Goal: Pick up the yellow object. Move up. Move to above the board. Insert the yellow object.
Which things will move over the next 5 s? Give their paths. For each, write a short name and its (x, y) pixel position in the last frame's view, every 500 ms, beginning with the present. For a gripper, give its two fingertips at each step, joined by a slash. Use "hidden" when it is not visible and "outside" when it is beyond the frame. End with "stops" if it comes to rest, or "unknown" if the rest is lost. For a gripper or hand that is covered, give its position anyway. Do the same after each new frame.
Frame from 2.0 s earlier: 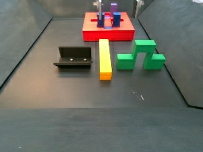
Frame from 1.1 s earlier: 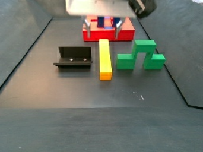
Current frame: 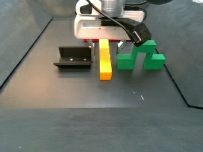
yellow rectangular bar: (105, 59) (105, 59) (105, 59) (107, 59) (108, 60) (109, 61) (110, 53) (113, 22) hidden hidden hidden
gripper: (94, 54)/(116, 54) (96, 56)/(117, 57) (96, 58)/(117, 58) (102, 58)/(111, 58) (102, 59)/(111, 59) (102, 59)/(111, 59) (103, 53)/(113, 53) (103, 27)/(115, 27) outside outside outside

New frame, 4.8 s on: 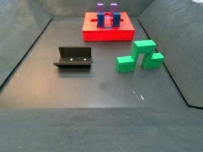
yellow rectangular bar: hidden hidden hidden hidden (108, 2) (108, 4) (109, 6) (109, 8) (109, 9) (108, 9) (108, 10)
gripper: outside outside outside outside outside (103, 4)/(111, 4) (104, 6)/(111, 6) (104, 8)/(112, 7) (103, 8)/(111, 7) (102, 8)/(109, 8) (103, 10)/(110, 9)

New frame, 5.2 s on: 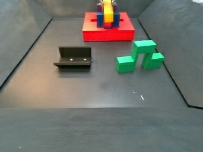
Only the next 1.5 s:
yellow rectangular bar: (108, 10) (108, 14) (108, 17) (108, 18)
gripper: (103, 11)/(111, 10) (104, 14)/(111, 14) (104, 18)/(111, 17) (104, 18)/(111, 18)

